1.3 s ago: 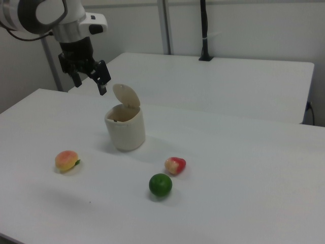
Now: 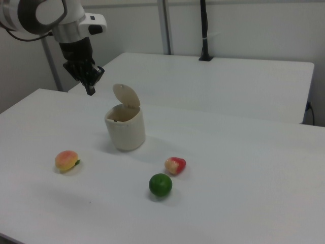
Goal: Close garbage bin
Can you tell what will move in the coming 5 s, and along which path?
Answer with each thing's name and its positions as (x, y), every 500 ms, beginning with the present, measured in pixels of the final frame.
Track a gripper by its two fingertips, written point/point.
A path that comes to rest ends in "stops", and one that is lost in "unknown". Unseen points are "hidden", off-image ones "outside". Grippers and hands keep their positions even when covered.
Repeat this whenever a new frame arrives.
cream garbage bin lid: (126, 96) (126, 96) (126, 96) (126, 96) (126, 96) (126, 96) (126, 96) (126, 98) (124, 104) (123, 109) (123, 110)
gripper: (93, 94)/(93, 94) (96, 93)/(96, 93) (108, 86)/(108, 86) (116, 81)/(116, 81) (122, 75)/(122, 75) (126, 76)/(125, 76) (127, 81)/(127, 81) (126, 88)/(126, 88) (121, 100)/(121, 100) (119, 110)/(118, 110) (119, 117)/(119, 117)

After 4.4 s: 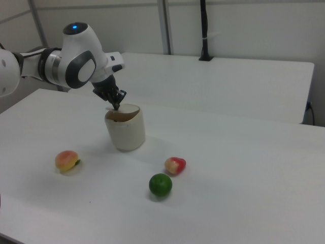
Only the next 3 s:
gripper: (119, 108)/(119, 108) (119, 116)/(119, 116) (119, 119)/(119, 119) (119, 118)/(119, 118) (116, 113)/(115, 113) (107, 103)/(92, 99) (93, 97)/(70, 91)

